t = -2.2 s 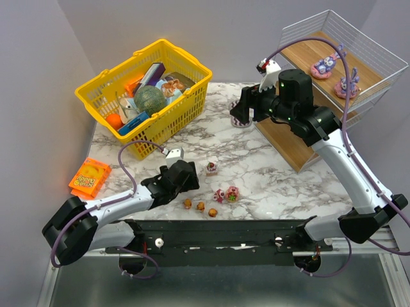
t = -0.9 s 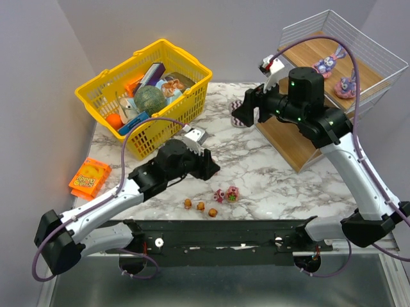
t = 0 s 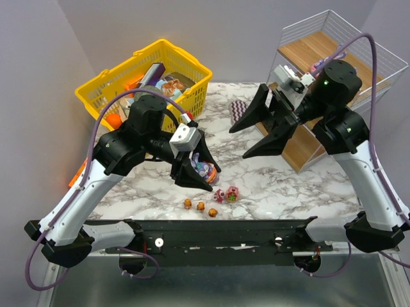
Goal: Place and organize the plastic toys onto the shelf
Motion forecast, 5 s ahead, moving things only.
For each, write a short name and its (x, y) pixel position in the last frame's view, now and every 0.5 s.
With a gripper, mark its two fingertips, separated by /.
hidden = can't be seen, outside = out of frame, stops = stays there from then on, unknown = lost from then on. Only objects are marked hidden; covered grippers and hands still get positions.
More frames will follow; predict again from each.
purple bunny toy in an orange cup: (204, 169) (208, 168) (209, 168) (210, 168) (209, 158) (224, 120) (262, 65) (288, 46) (292, 45) hidden hidden
robot's left gripper: (220, 172)/(213, 189) (222, 173)/(215, 189) (222, 173)/(216, 188) (223, 171)/(217, 186) (223, 158)/(216, 186) (174, 107)/(196, 126) (168, 109)/(193, 118) (180, 117)/(203, 125) (188, 118)/(209, 125) (191, 122)/(210, 129) (192, 122)/(211, 128)
robot's right gripper: (244, 156)/(231, 135) (210, 154)/(204, 141) (200, 155)/(198, 148) (198, 152)/(198, 152) (201, 141)/(201, 141) (221, 102)/(221, 102) (279, 38)/(279, 38) (314, 19)/(314, 19) (306, 25)/(306, 25) (306, 25)/(306, 25) (311, 25)/(312, 25)

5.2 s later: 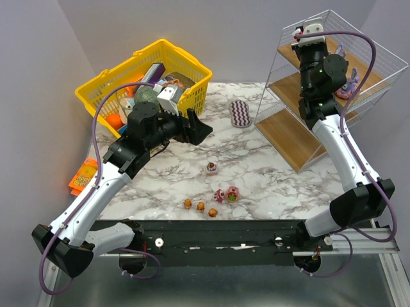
robot's left gripper: (193, 122)/(212, 128) (194, 121)/(212, 127) (193, 121)/(211, 127) (191, 126)/(208, 133) (188, 132)/(206, 138) (184, 139)/(202, 143) (183, 144)/(202, 147) stops
robot's right gripper: (310, 25)/(313, 25) (302, 27)/(319, 23) (297, 21)/(330, 12) (293, 50)/(324, 36) (251, 144)/(263, 124) (223, 177)/(234, 164) (215, 193)/(225, 182) (209, 214)/(213, 201) (210, 218)/(214, 208) (207, 214)/(209, 209) (207, 195)/(210, 191)

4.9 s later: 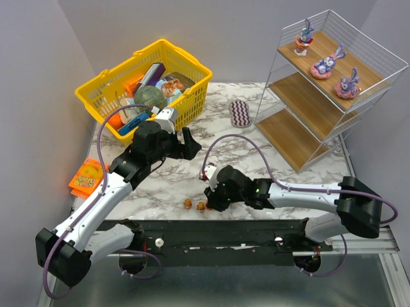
small orange bear toy: (209, 205) hidden hidden hidden hidden hidden hidden (244, 174) (244, 174) hidden hidden
robot's left gripper: (182, 142)/(200, 146) (182, 142)/(201, 146) (183, 142)/(201, 146) (183, 142)/(202, 146) (189, 143)/(207, 147) (214, 158)/(230, 163) (217, 161)/(232, 165) (220, 162)/(234, 165) (230, 170)/(245, 175) (234, 171)/(248, 175) (234, 172)/(246, 176)
robot's right gripper: (208, 205)/(210, 201) (229, 173)/(234, 172) (251, 176)/(255, 177) (248, 173)/(257, 175) (248, 169)/(258, 171) (262, 184)/(262, 184) (255, 177)/(255, 177) (248, 178)/(248, 178) (261, 170)/(263, 171) (263, 161)/(273, 163) (266, 159)/(275, 161)

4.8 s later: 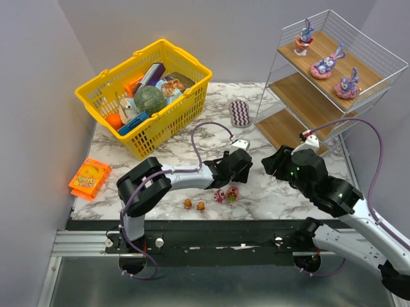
robot's left gripper: (234, 171)/(246, 174) (237, 172)/(247, 175) (239, 171)/(251, 175) (240, 172)/(249, 174) (242, 173)/(248, 175) (267, 159)/(273, 163) (292, 138)/(297, 145) (305, 132)/(311, 138) (314, 126)/(319, 133) (315, 127)/(320, 133) (317, 125)/(322, 132)
robot's right gripper: (264, 160)/(273, 162) (267, 161)/(277, 163) (268, 162)/(278, 164) (269, 162)/(279, 164) (270, 160)/(281, 162) (282, 141)/(293, 140) (309, 134)/(321, 134) (318, 133)/(330, 131) (322, 135)/(333, 133) stops

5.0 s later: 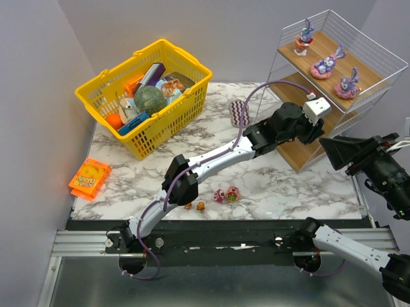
robot's left gripper: (317, 125)/(322, 132) (318, 125)/(323, 131) (321, 124)/(326, 130) (322, 123)/(327, 129) (315, 120)/(327, 135) (302, 122)/(316, 139) (258, 132)/(275, 148) (191, 187)/(209, 189) (173, 198)/(189, 196) (178, 200)/(194, 199) (180, 199)/(195, 198)
robot's right gripper: (321, 137)/(333, 136) (322, 138)/(335, 136) (322, 138)/(335, 137) (321, 138)/(335, 137) (323, 141)/(337, 140) (328, 142)/(342, 142) (311, 148)/(325, 148) (272, 151)/(285, 149) (274, 153)/(287, 150) stops

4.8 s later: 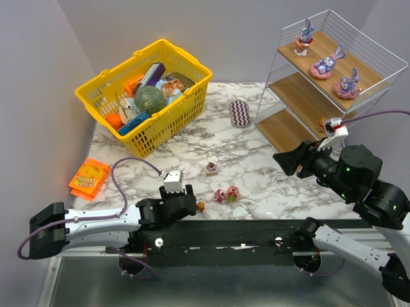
small orange bear toy: hidden hidden hidden hidden hidden hidden (303, 115) (304, 115) hidden (307, 110) (306, 106)
robot's left gripper: (179, 199)/(195, 198) (182, 201)/(195, 201) (183, 203)/(193, 203) (190, 196)/(196, 196) (226, 143)/(232, 145) (284, 117)/(289, 121) (297, 116)/(302, 120) (299, 112)/(304, 117) (301, 110)/(305, 114) (302, 109)/(307, 113) (301, 105)/(305, 109)
robot's right gripper: (274, 154)/(287, 152) (275, 155)/(288, 153) (275, 155)/(288, 153) (277, 151)/(290, 149) (300, 131)/(316, 129) (323, 133)/(340, 132) (330, 138)/(347, 138) (335, 141)/(351, 142) (335, 142)/(352, 143) stops

